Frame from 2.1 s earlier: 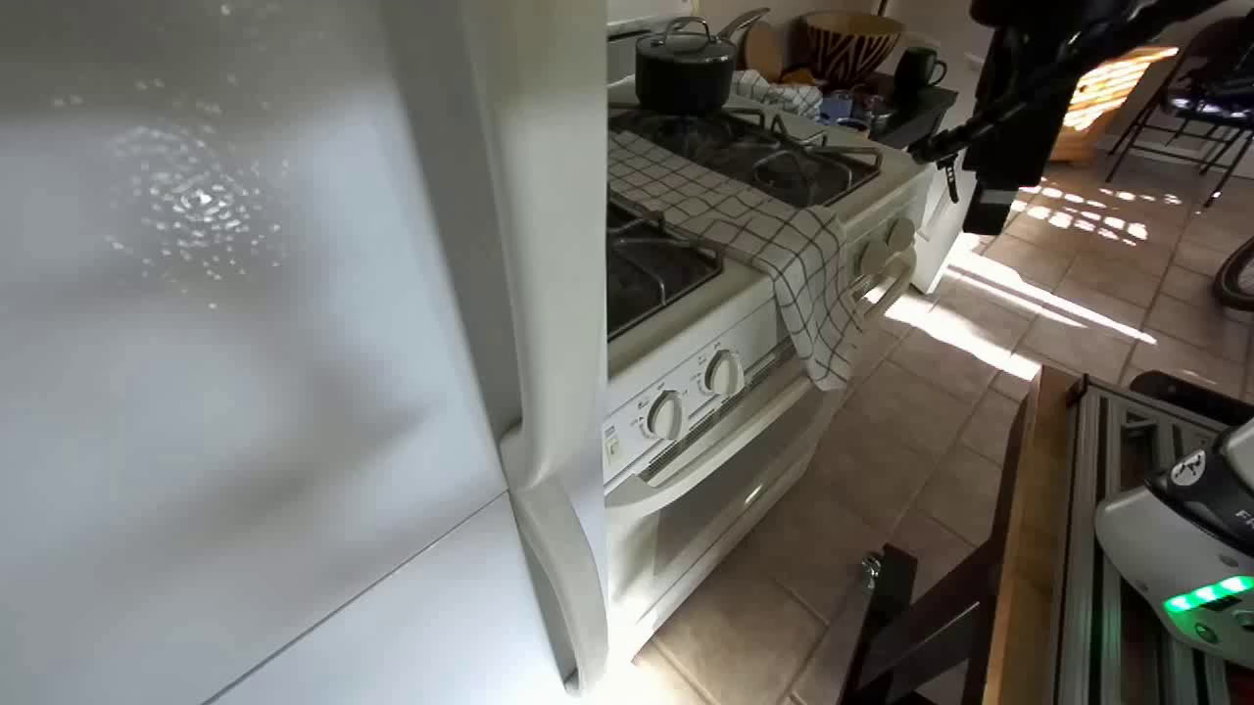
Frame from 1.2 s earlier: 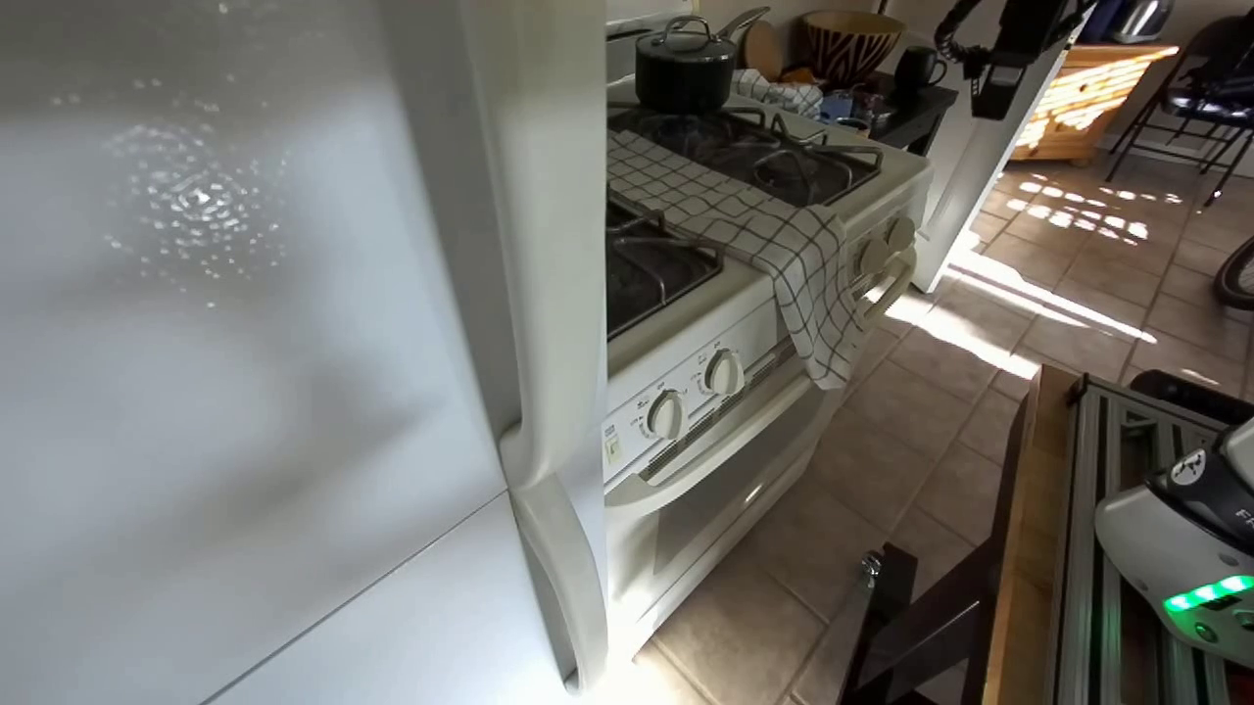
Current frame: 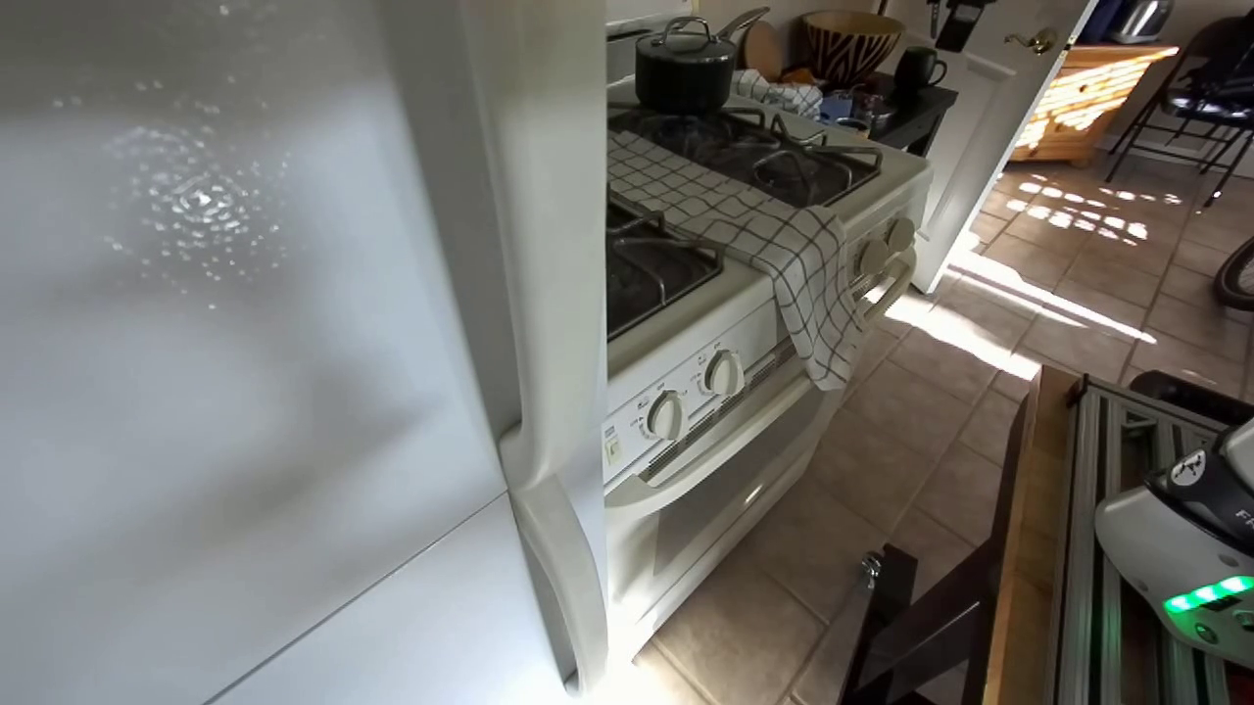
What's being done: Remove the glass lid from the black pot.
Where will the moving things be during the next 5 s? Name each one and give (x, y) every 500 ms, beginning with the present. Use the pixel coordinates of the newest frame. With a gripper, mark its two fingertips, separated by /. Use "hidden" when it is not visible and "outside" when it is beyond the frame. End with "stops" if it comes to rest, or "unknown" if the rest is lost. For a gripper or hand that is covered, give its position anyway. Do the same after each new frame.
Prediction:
black robot gripper: (946, 51)/(956, 45) (915, 17)/(924, 13) (907, 14)/(917, 10) outside outside outside outside outside outside outside (694, 19)/(710, 5)

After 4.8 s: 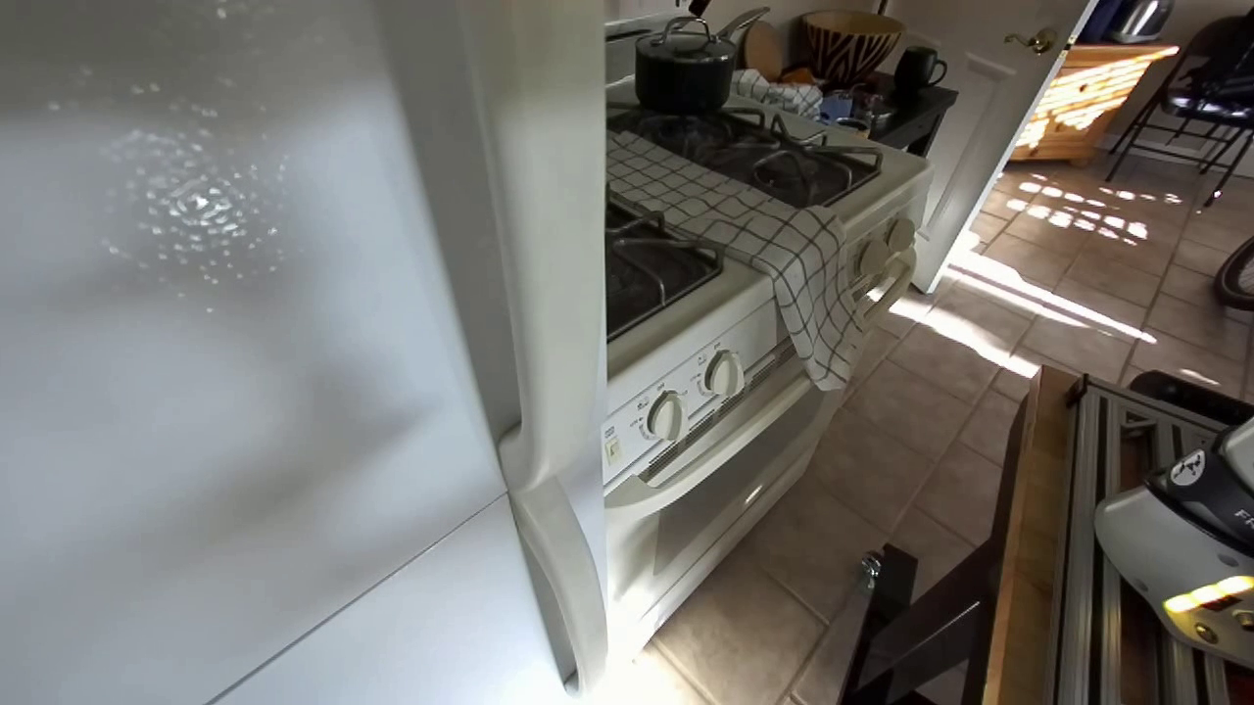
glass pot lid: (686, 41) (686, 41) (686, 41) (686, 41) (686, 40) (684, 32) (677, 18) (654, 3) (644, 7) (660, 48) (679, 95)
black robot gripper: (694, 16)/(709, 2) (695, 25)/(711, 10) (696, 29)/(710, 15) (692, 34)/(704, 21) (688, 33)/(696, 25) (686, 23)/(692, 17) (679, 8)/(685, 4) outside outside outside outside

